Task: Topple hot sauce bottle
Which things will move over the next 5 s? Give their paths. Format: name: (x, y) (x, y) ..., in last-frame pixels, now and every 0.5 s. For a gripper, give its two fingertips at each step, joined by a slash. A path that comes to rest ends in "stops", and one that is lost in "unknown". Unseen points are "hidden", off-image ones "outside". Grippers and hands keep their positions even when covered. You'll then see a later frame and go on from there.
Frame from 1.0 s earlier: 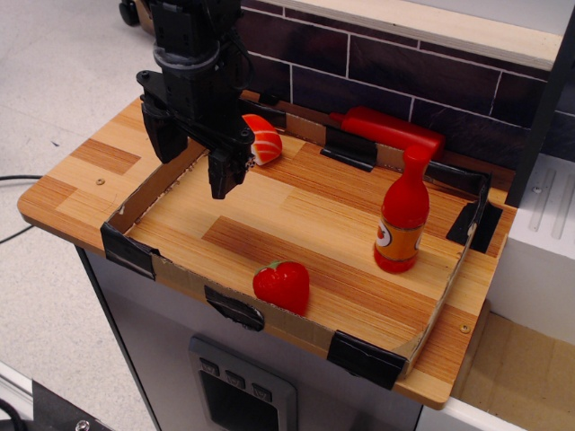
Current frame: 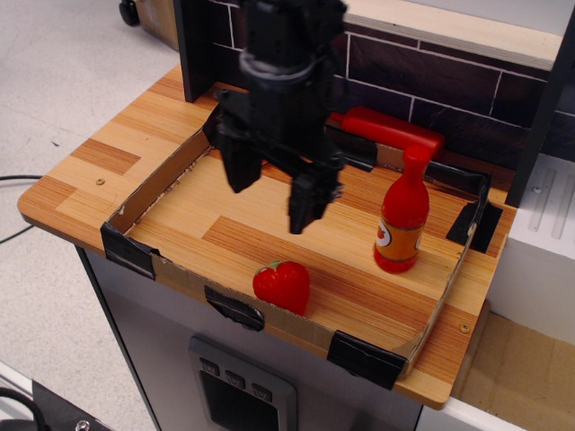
red hot sauce bottle with orange label: (402, 217) (402, 217) (402, 217) (401, 217) (401, 226) (393, 251) (385, 275) (365, 274) (361, 273) (358, 277) (358, 277)
black robot gripper: (239, 189)/(297, 232) (327, 155)/(395, 194) (358, 154)/(427, 192) (388, 161)/(425, 179) (394, 172)/(424, 186) (387, 189)/(420, 201) (381, 206)/(415, 215) (357, 200)/(386, 211) (375, 212)/(398, 223) (366, 205)/(417, 224) (361, 168)/(434, 191)

